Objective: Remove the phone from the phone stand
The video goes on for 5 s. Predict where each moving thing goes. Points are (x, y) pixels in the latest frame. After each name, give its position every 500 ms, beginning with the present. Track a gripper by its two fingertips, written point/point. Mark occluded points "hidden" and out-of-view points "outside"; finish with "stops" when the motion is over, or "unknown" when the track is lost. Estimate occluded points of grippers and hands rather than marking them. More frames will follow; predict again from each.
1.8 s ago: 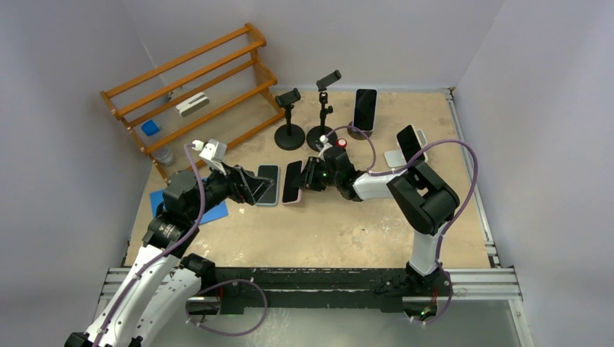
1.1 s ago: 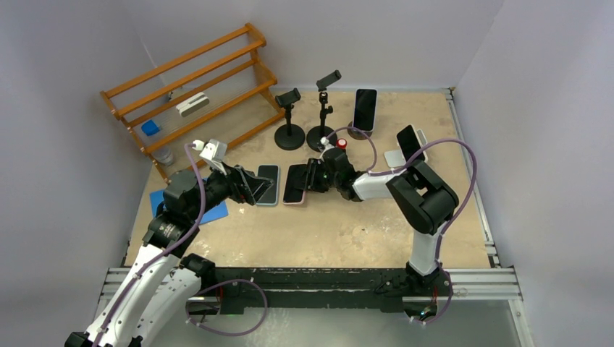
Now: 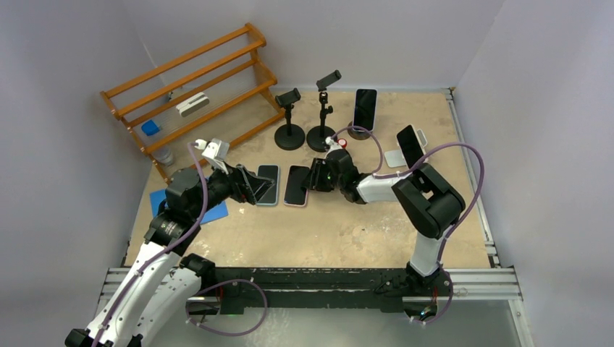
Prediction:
robot's right gripper: (302, 183)/(310, 183) (298, 181)/(306, 181) (295, 182)/(303, 183) (293, 193)/(301, 193) (308, 149)/(318, 149) (374, 98)/(393, 107) (428, 114)/(442, 131) (432, 124)/(447, 142) (424, 135)/(441, 153) (419, 142)/(435, 157) (416, 142)/(431, 156)

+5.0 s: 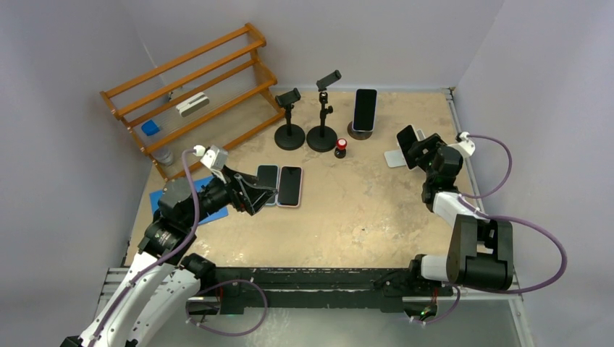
phone in cream case: (412, 147) (411, 147) (410, 145) (412, 142) (414, 140) (414, 136) (389, 133) (336, 145) (309, 158) (305, 160) (301, 164)
robot's left gripper: (260, 177)/(276, 189) (261, 178)/(277, 190) (261, 178)/(277, 190) (262, 179)/(278, 191) (262, 179)/(278, 191) (263, 179)/(279, 191) (263, 179)/(279, 189) (265, 176)/(281, 188) (274, 170)/(286, 181) (284, 167)/(291, 175) (285, 161)/(289, 173)
robot's right gripper: (416, 143)/(431, 156) (415, 148)/(426, 158) (417, 151)/(422, 155) (420, 150)/(423, 152) (422, 148)/(424, 150) (421, 141)/(423, 142) (401, 136)/(403, 137) (352, 152)/(353, 152) (327, 164)/(327, 163) (326, 165)/(325, 164) (322, 170)/(321, 169)

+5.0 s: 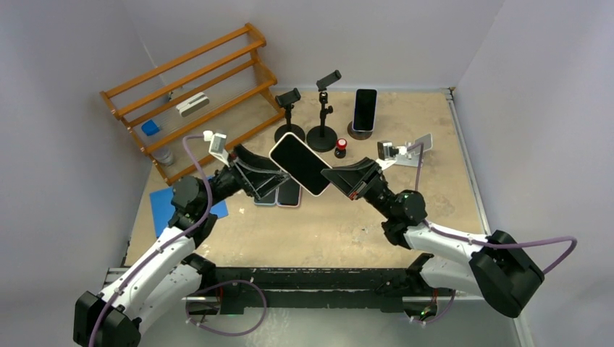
phone in cream case: (301, 164) (293, 171) (293, 176) (294, 187) (296, 200) (296, 203) (302, 192) (316, 180) (323, 189) (319, 193) (313, 190)
robot's left gripper: (285, 161)/(289, 173) (288, 166)/(290, 170) (289, 172)/(290, 173) (293, 188)/(293, 189) (293, 199)/(293, 201) (294, 200)/(293, 202) (290, 185)/(292, 200) (258, 170)/(275, 183) (259, 165)/(278, 174) (261, 168)/(279, 178) (262, 169)/(280, 179)
robot's right gripper: (322, 169)/(321, 169) (314, 175)/(313, 175) (313, 178)/(310, 172) (306, 193)/(311, 177) (304, 209)/(305, 195) (300, 205)/(300, 199) (304, 195)/(304, 193) (318, 177)/(319, 176) (329, 186)/(330, 187) (320, 191)/(321, 191) (316, 187)/(317, 187)

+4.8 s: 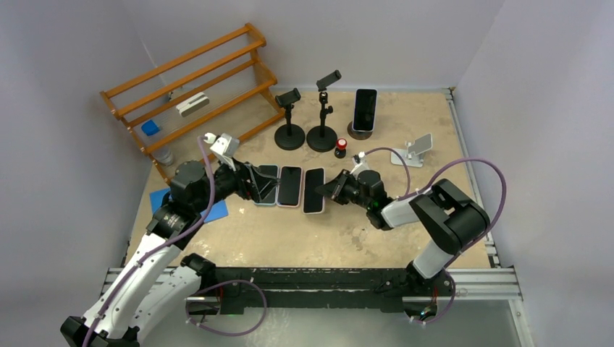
robot's left gripper: (262, 169)/(280, 179) (263, 170)/(280, 180) (263, 170)/(280, 180) (263, 170)/(280, 180) (264, 170)/(281, 180) (264, 171)/(281, 181) (264, 171)/(281, 181) (264, 171)/(282, 181) (264, 171)/(282, 181) (260, 168)/(278, 178) (247, 169)/(271, 168)
robot's right gripper: (316, 188)/(317, 189) (316, 187)/(317, 187) (315, 185)/(317, 186) (317, 182)/(322, 186) (323, 180)/(329, 183) (323, 179)/(328, 183) (324, 179)/(330, 183) (322, 182)/(328, 185) (324, 177)/(330, 180) (343, 134)/(357, 136) (349, 116)/(376, 126)

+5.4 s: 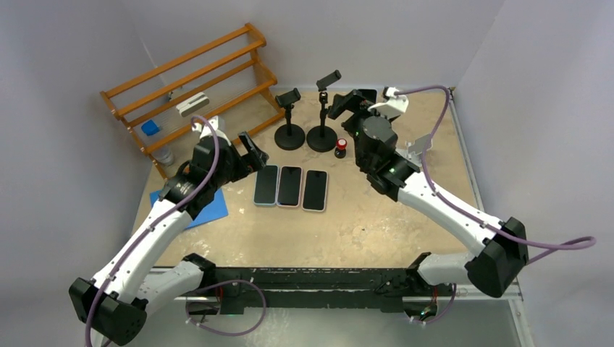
robot's left gripper: (240, 167)/(266, 156) (237, 161)/(264, 160) (244, 163)/(270, 165) (253, 166)/(276, 173) (258, 166)/(280, 175) (261, 167)/(282, 176) stops
robot's right gripper: (338, 95)/(365, 107) (360, 87)/(385, 99) (359, 94)/(385, 103) (357, 92)/(382, 98) (358, 90)/(384, 95) (355, 89)/(381, 92) (356, 92)/(382, 93) (354, 97)/(380, 97) (353, 100)/(379, 100) (352, 104)/(376, 105) (354, 104)/(374, 105)

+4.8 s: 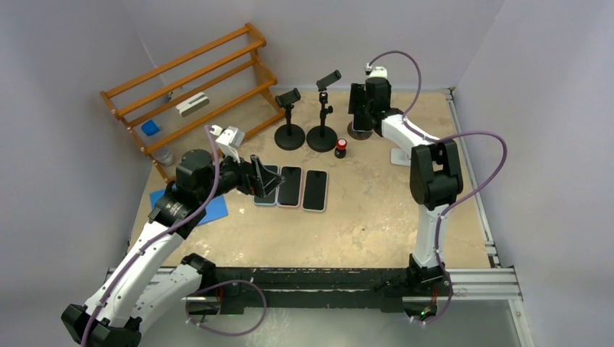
phone in lavender case: (365, 110) (365, 110) (365, 110) (367, 111) (370, 112) (379, 119) (354, 144) (338, 156) (330, 156) (323, 156) (319, 156)
robot's left gripper: (263, 169)/(284, 177) (263, 169)/(284, 177) (264, 169)/(284, 177) (264, 169)/(284, 177) (263, 169)/(284, 178) (267, 171)/(286, 181) (284, 179)/(297, 195) (300, 167)/(310, 182) (310, 158)/(320, 178) (310, 163)/(318, 175) (313, 168)/(317, 173)
robot's right gripper: (353, 104)/(375, 105) (354, 104)/(374, 105) (355, 105)/(375, 105) (356, 101)/(378, 102) (361, 104)/(383, 107) (375, 109)/(398, 113) (343, 137)/(365, 134) (327, 152)/(345, 147) (317, 150)/(335, 147) (310, 153)/(328, 150) (304, 152)/(323, 149)

